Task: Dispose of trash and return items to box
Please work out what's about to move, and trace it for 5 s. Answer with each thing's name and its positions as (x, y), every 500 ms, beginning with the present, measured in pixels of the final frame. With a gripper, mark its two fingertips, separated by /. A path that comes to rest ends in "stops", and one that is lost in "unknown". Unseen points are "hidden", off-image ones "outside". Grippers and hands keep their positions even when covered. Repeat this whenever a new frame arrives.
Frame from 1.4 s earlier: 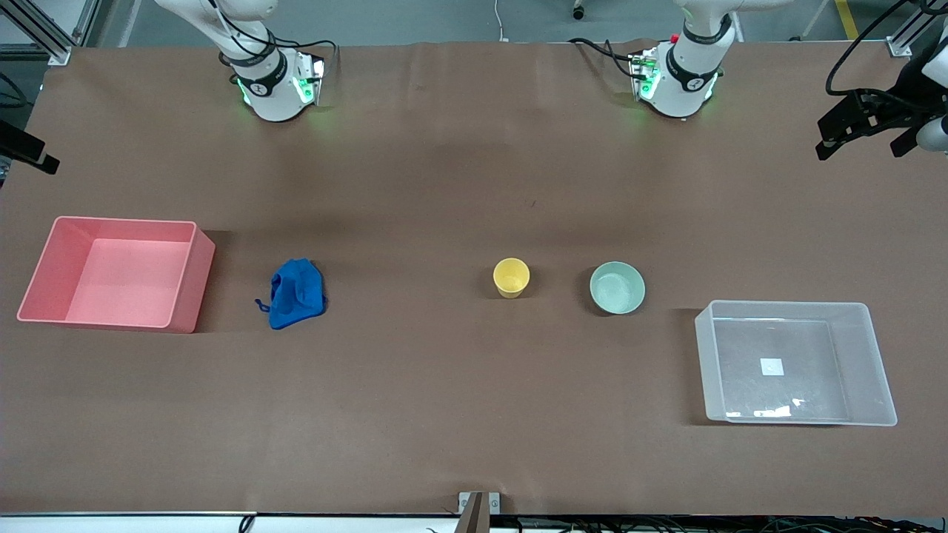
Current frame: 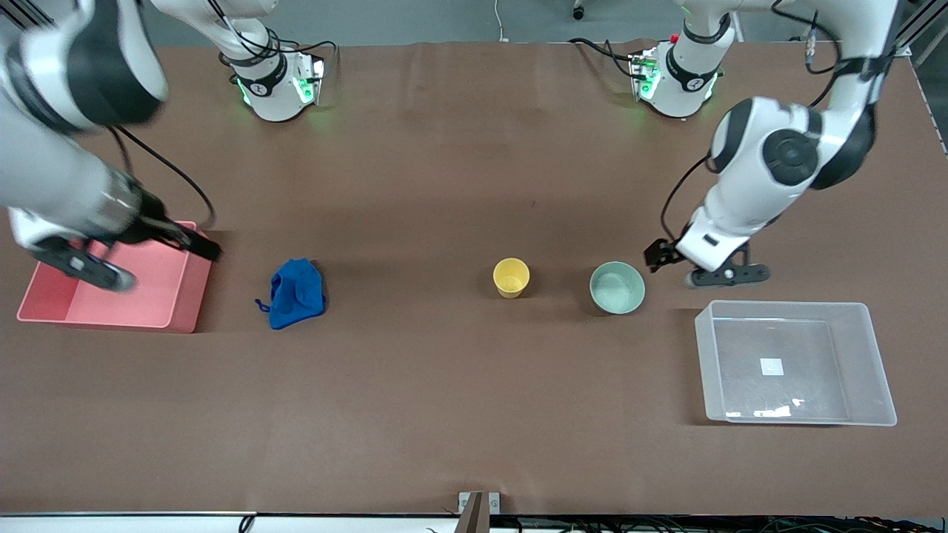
blue cloth: (295, 293) (295, 293) (296, 293) (292, 292) (229, 279) (134, 261) (114, 274) (144, 281) stops
green bowl: (616, 287) (615, 287) (613, 287) (640, 308) (704, 325) (779, 338) (757, 338) (748, 338) stops
yellow cup: (511, 277) (511, 277) (511, 277) (511, 277) (511, 277) (511, 277) (511, 277) (511, 277) (511, 277) (511, 277) (545, 289)
robot's left gripper: (654, 269)/(698, 265) (618, 288)/(654, 284) (622, 292)/(639, 289) (638, 304)/(639, 304) (739, 327)/(740, 326) (803, 337)/(804, 337) (777, 334)/(781, 334) (764, 345)/(797, 341) (630, 313)/(671, 302) (521, 287)/(558, 272) (511, 281)/(527, 274)
robot's right gripper: (169, 234)/(215, 253) (246, 278)/(281, 296) (263, 282)/(296, 297) (277, 290)/(288, 295) (237, 279)/(239, 279) (92, 253)/(93, 253) (94, 268)/(96, 268) (113, 272)/(126, 272) (42, 258)/(91, 256) (11, 215)/(66, 219) outside/(50, 171)

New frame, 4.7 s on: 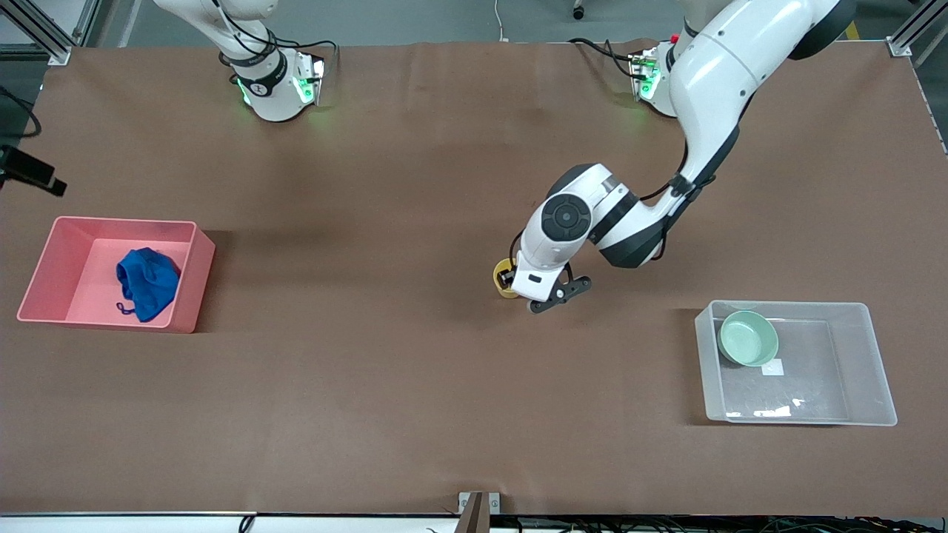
yellow cup: (511, 277) (578, 300) (644, 324) (711, 347) (784, 351) (758, 350) stops
robot's left gripper: (509, 283)/(538, 270) (515, 280)/(518, 278) (562, 312)/(564, 311) (719, 345)/(721, 344) (799, 350)/(801, 350) (770, 349)/(772, 349) (769, 353)/(789, 349) (839, 337)/(899, 329) (833, 254)/(901, 247) (832, 179)/(902, 175) (832, 168)/(902, 165)
robot's right gripper: (5, 185)/(62, 192) outside/(43, 166) outside/(50, 175) outside/(48, 175) outside/(52, 170) stops

